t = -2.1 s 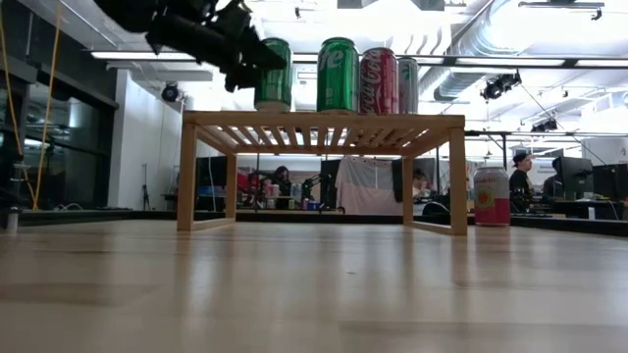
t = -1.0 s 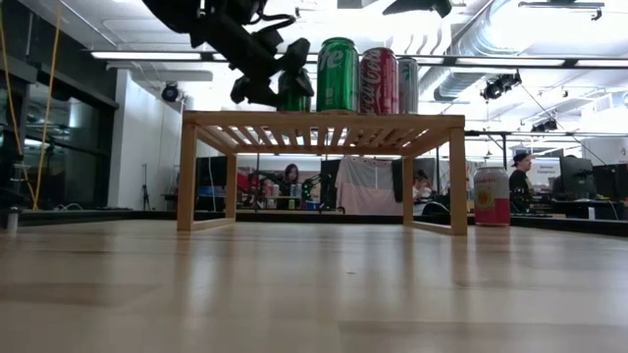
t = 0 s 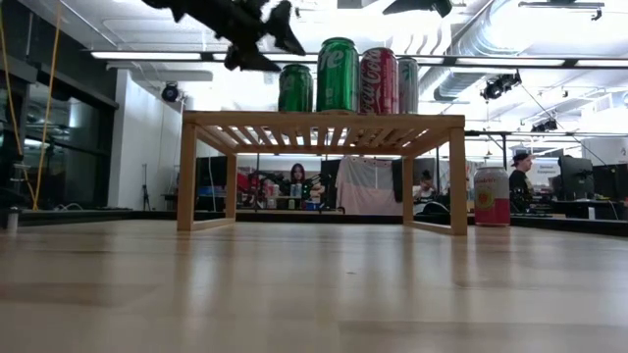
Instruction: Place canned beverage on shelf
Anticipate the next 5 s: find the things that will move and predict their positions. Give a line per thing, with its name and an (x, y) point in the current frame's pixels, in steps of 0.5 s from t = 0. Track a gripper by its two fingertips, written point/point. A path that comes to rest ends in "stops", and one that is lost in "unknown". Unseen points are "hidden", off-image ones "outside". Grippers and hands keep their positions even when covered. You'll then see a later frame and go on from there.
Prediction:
green Sprite can: (295, 93) (295, 93) (295, 93) (298, 93) (300, 92) (308, 88) (315, 84) (322, 82) (326, 86) stops
robot's left gripper: (282, 70)/(305, 56) (280, 83)/(285, 53) (285, 77)/(282, 55) (292, 92)/(290, 72) (304, 93)/(300, 73) (308, 95)/(309, 78) (323, 77)/(329, 62) (325, 81)/(331, 65) (328, 84)/(334, 68) (328, 78)/(335, 60) (289, 24)/outside
robot's right gripper: outside/(382, 14) outside/(381, 13) outside/(380, 11) outside/(380, 11) outside/(380, 11) outside/(380, 11) outside/(380, 12) outside/(379, 13) outside/(377, 16) outside/(377, 16) outside

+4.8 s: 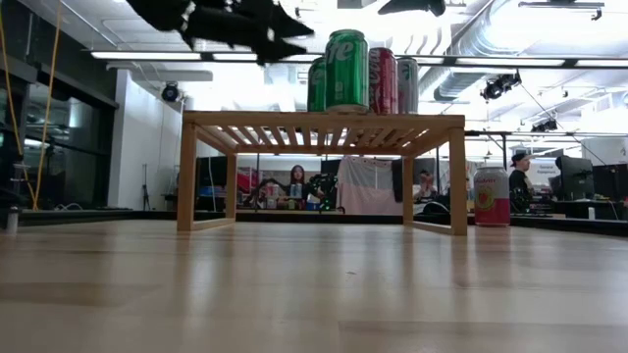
robot's left gripper: (308, 50)/(315, 32) outside (270, 0)/outside (269, 0)/outside (269, 10)/outside outside outside outside outside outside outside
robot's right gripper: outside/(378, 13) (406, 41)/(406, 43) (364, 74)/(364, 74) (352, 68)/(352, 68) (348, 74)/(348, 74) (367, 6)/(367, 6) outside outside outside outside outside/(616, 17)

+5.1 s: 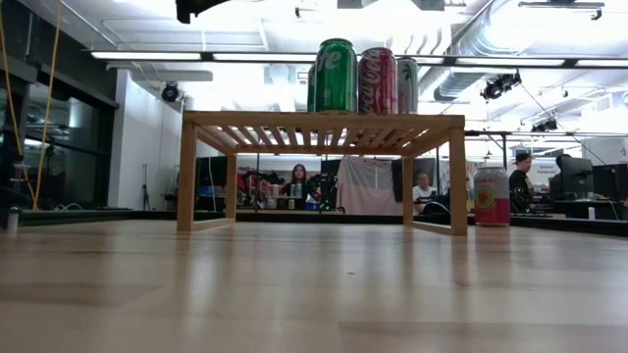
green Sprite can: hidden hidden hidden hidden hidden (345, 2) (306, 1) (284, 0) (268, 3) (255, 7) (262, 10)
robot's left gripper: outside outside outside outside outside outside outside (299, 18)/outside (288, 21)/outside (234, 17)/(243, 1) (260, 28)/(278, 15)
robot's right gripper: outside outside outside outside outside outside/(358, 2) outside outside outside outside outside

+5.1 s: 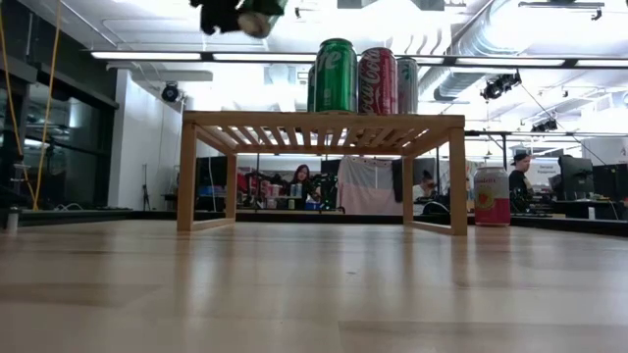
green Sprite can: (263, 11) (280, 0) (279, 0) (279, 0) (286, 0) (304, 10) (316, 37) (318, 78) hidden hidden hidden
robot's left gripper: (264, 24)/(283, 11) (283, 2)/outside outside outside (277, 17)/(304, 1) outside outside outside outside stops
robot's right gripper: outside outside outside outside outside outside (303, 24)/(323, 34) (306, 64)/(329, 71) (309, 73)/(332, 79) (302, 62)/(324, 67) (305, 44)/(326, 50)

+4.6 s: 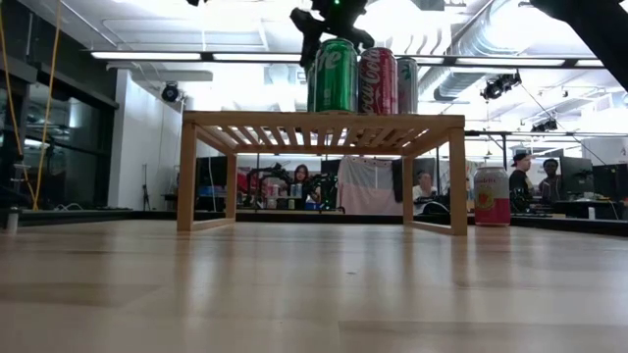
robot's right gripper: (304, 63)/(327, 68) (307, 43)/(329, 48) (324, 24)/(344, 35) (322, 18)/(341, 33) (314, 57)/(334, 67) (314, 67)/(336, 76) (314, 71)/(336, 80) (314, 73)/(336, 82) (316, 75)/(338, 84) (315, 75)/(339, 85) (312, 70)/(337, 81)

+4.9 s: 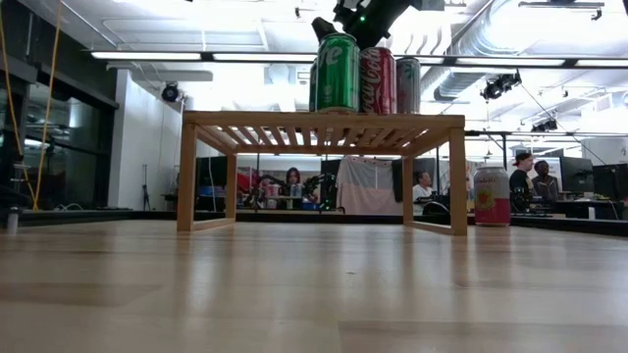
robot's left gripper: outside outside outside (260, 12)/outside outside outside outside stops
robot's right gripper: (314, 74)/(339, 85) (294, 26)/(315, 45) outside (383, 31)/(394, 34) (394, 59)/(394, 59) (403, 78)/(403, 78) (377, 99)/(377, 99) (382, 99)/(382, 99) (379, 98)/(379, 98) (400, 93)/(400, 93) (429, 96)/(429, 96)

